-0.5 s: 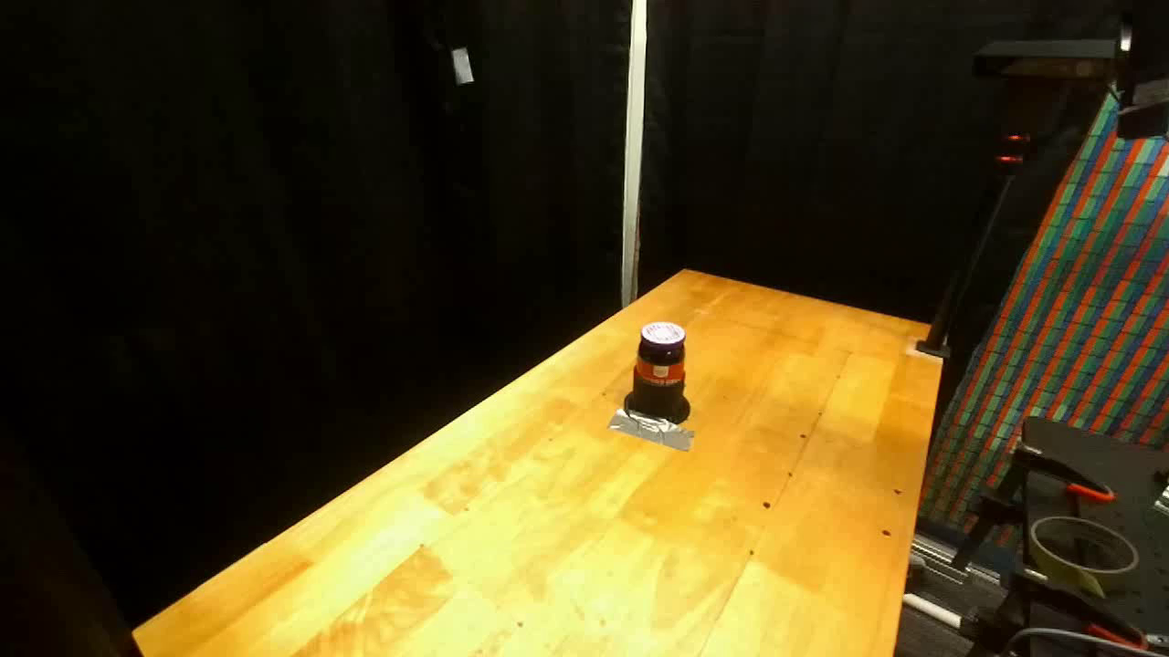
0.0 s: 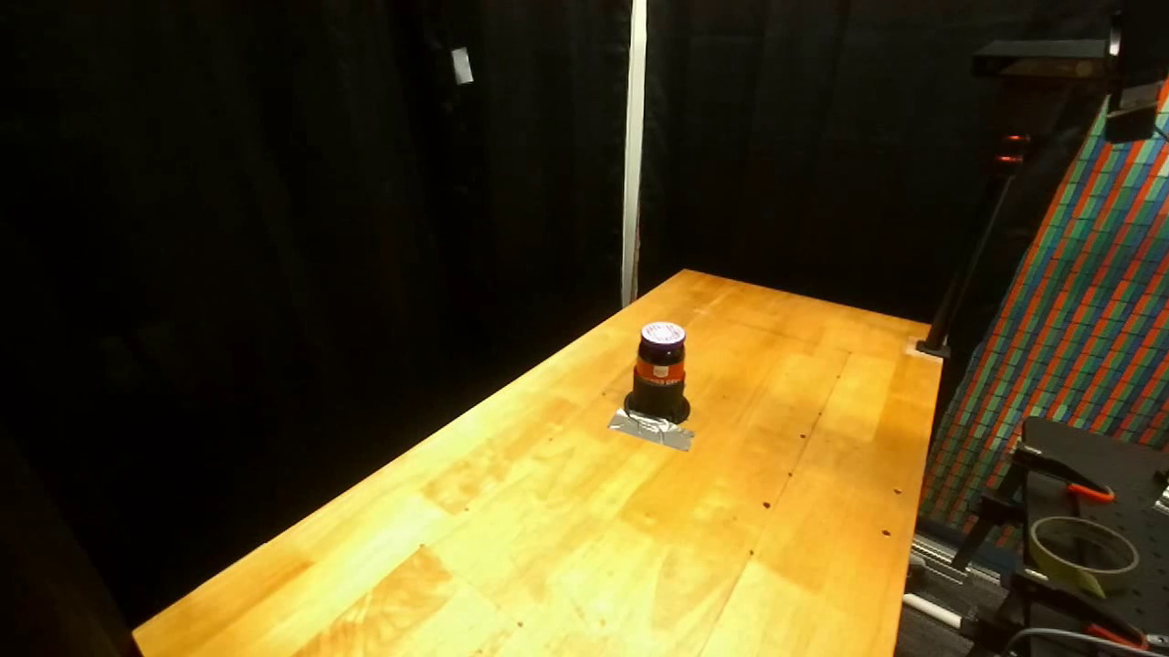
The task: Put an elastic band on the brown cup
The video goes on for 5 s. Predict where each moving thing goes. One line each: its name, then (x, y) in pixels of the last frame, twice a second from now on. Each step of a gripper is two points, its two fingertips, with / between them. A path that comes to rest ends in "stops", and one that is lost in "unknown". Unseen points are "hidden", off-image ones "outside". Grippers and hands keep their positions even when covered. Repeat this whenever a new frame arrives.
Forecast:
thin elastic band: hidden hidden (754, 269) (680, 302) (649, 327) (649, 339) (668, 349) (686, 356) stops
gripper: (1116, 136)/(1122, 141) (903, 220)/(898, 234) (757, 273)/(748, 290) (683, 297)/(668, 313) (656, 321)/(638, 338) (654, 341)/(635, 359) (683, 344)/(664, 370) (725, 349)/(711, 379) (722, 351)/(713, 374) (724, 351)/(721, 356) (742, 322)/(740, 326)

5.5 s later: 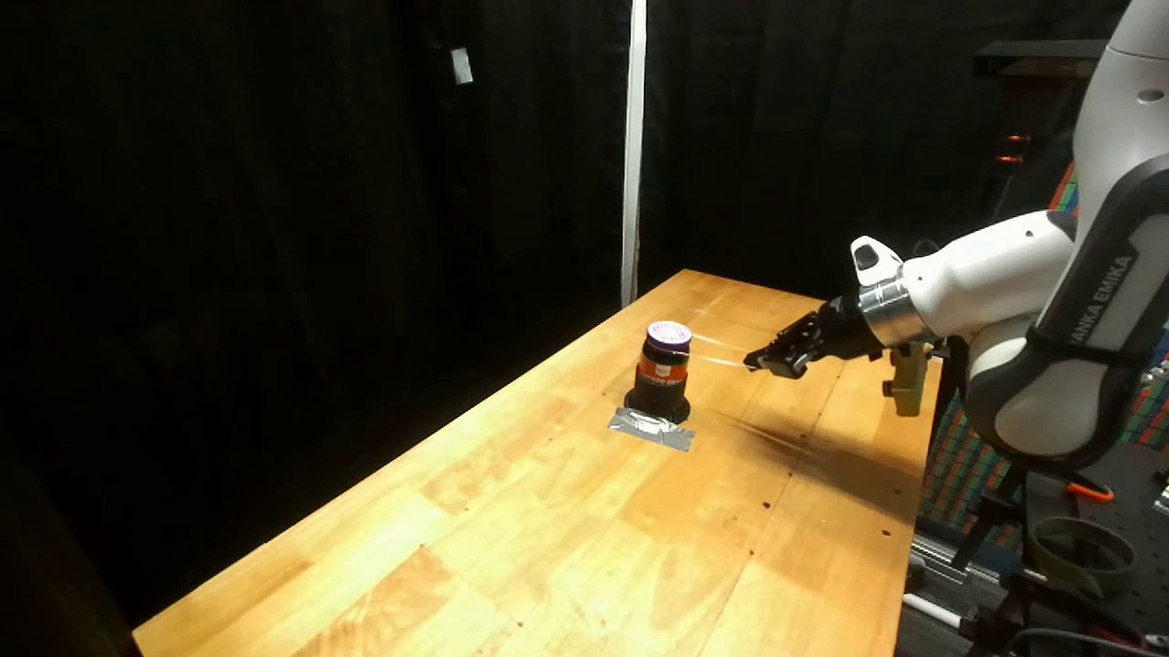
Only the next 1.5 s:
thin elastic band: (696, 352) (683, 352) (670, 352) (661, 352)
gripper: (749, 363)/(746, 367) (746, 351)/(743, 356) (759, 355)/(751, 370) (812, 351)/(799, 388)

